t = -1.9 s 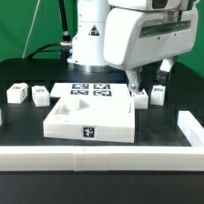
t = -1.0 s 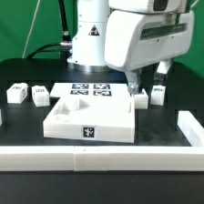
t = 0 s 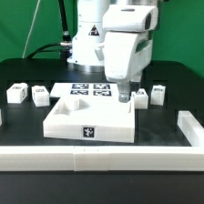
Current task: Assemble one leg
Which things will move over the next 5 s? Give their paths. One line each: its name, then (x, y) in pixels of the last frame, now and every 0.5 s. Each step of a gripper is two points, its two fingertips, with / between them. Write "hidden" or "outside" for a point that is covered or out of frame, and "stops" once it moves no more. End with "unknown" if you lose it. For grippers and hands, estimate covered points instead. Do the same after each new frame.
white square tabletop: (92, 119) (92, 119) (92, 119) (92, 119) (90, 119) (87, 120) (91, 120) (112, 123) (119, 126) (145, 131) (148, 133)
gripper: (127, 101)/(136, 92) (117, 98)/(125, 89) (115, 100)/(121, 91) (100, 108)/(105, 99) (104, 111)/(107, 104) (105, 108)/(106, 107) (107, 108)/(107, 107) (120, 110)/(120, 109) (124, 111)/(124, 110) (143, 117)/(142, 116) (147, 119)/(145, 116)

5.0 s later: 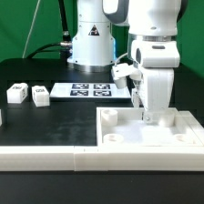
gripper: (147, 119)/(145, 116) (149, 123)/(143, 112) (145, 105)/(141, 95) (138, 83)/(138, 76) (130, 82)/(143, 77) (134, 84)/(160, 81) (137, 83)/(166, 82) (145, 82)/(173, 83) (147, 81)/(175, 81) (144, 84)/(171, 83) (151, 84)/(178, 84)

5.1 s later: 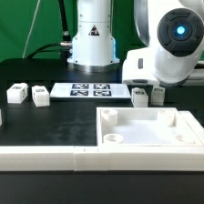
white table leg with tags: (158, 95) (158, 95) (163, 95) (159, 90) (155, 75) (148, 64) (139, 63) (138, 66) (148, 70) (158, 74) (173, 83)
gripper: (151, 84)/(178, 84) (151, 89)/(178, 90) (159, 89)/(170, 90) (158, 89)/(169, 89) (147, 63)/(160, 62) (150, 64)/(162, 63) (132, 61)/(146, 59) (132, 64)/(146, 63) (138, 68)/(153, 67) (147, 74)/(162, 73) (161, 86)/(177, 84)

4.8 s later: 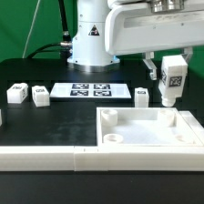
white table leg with tags: (172, 80) (173, 87) (180, 99) (186, 109) (186, 115) (186, 120) (187, 120) (187, 120) (187, 120) (187, 120) (184, 119)
gripper: (161, 80)/(178, 78) (160, 87)/(177, 85) (166, 97)/(183, 94) (171, 108)/(188, 106) (175, 116)/(191, 113) (173, 117)/(190, 115) (163, 119)/(199, 114) (165, 109)/(202, 104) (170, 109)/outside (164, 112)/(202, 103) (175, 110)/(194, 106)

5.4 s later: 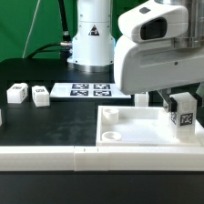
white table leg with tags: (183, 119) (186, 120) (187, 120) (187, 120) (187, 120) (187, 120) (188, 121) (187, 121) (186, 121) (188, 121) (188, 121)
gripper: (175, 110)/(193, 106) (178, 106)/(197, 110) (181, 105)/(194, 112) (172, 104)/outside (165, 110)/outside (171, 115)/outside (181, 113)/(198, 111) (178, 112)/(198, 113) (180, 110)/(194, 115) (183, 109)/(192, 116) (176, 106)/outside

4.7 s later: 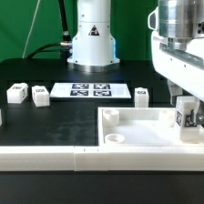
gripper: (182, 108)/(194, 118) (174, 109)/outside (173, 110)/outside (168, 114)/outside (179, 113)/(197, 112) (177, 113)/(196, 115) (178, 111)/(192, 117) (180, 111)/(188, 118) (174, 108)/(196, 122) (171, 111)/outside (171, 114)/outside

